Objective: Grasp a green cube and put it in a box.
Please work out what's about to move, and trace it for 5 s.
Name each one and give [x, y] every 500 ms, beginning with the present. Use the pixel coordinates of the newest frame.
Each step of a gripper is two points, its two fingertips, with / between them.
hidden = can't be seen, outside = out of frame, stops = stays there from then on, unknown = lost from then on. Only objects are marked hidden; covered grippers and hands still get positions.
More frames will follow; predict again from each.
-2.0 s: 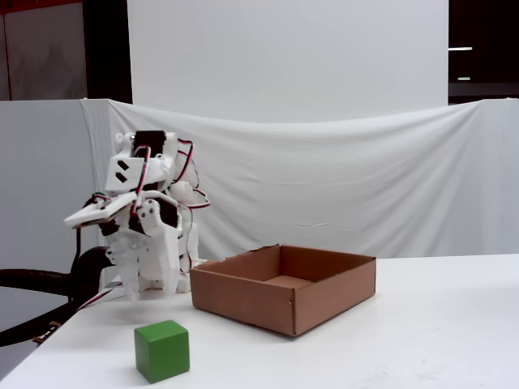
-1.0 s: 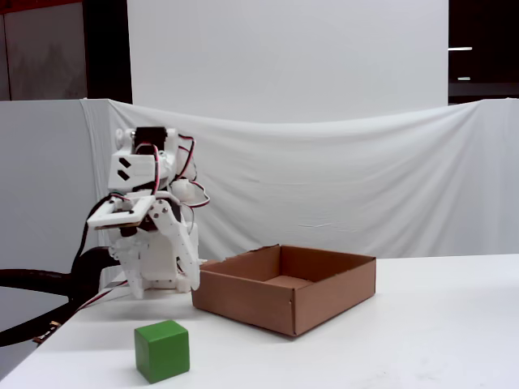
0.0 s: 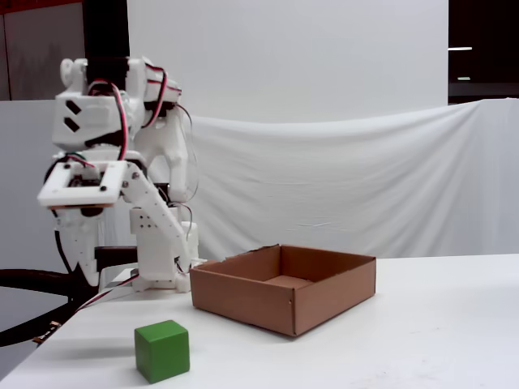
green cube: [162, 351] [162, 351] [163, 351] [163, 351] [163, 351] [163, 351] [163, 351] [156, 353] [170, 309] [185, 264] [210, 255]
gripper: [105, 299]/[161, 297] [88, 363]/[156, 360] [141, 372]/[203, 367] [140, 373]/[196, 369] [132, 370]/[182, 366] [134, 375]/[171, 372] [139, 380]/[165, 377] [140, 380]/[157, 378] [141, 374]/[154, 373] [153, 303]/[165, 303] [210, 239]/[221, 238]

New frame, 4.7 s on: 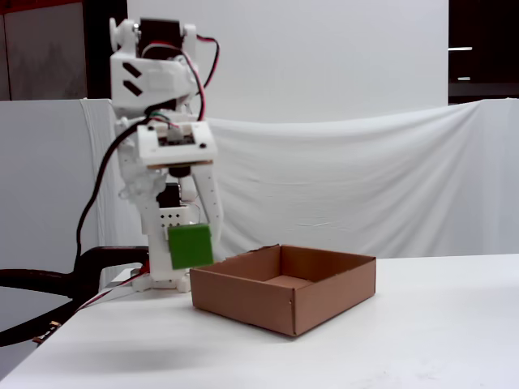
green cube: [191, 246] [223, 261] [255, 277] [288, 292] stops
gripper: [172, 269]/[184, 268] [231, 232]/[241, 231] [252, 267]/[261, 267] [261, 295]/[271, 294] [258, 295]/[271, 294] [227, 261]/[247, 258] [150, 254]/[168, 251] [137, 300]/[149, 299] [142, 322]/[151, 321] [143, 321]/[152, 321] [145, 321]/[156, 321]

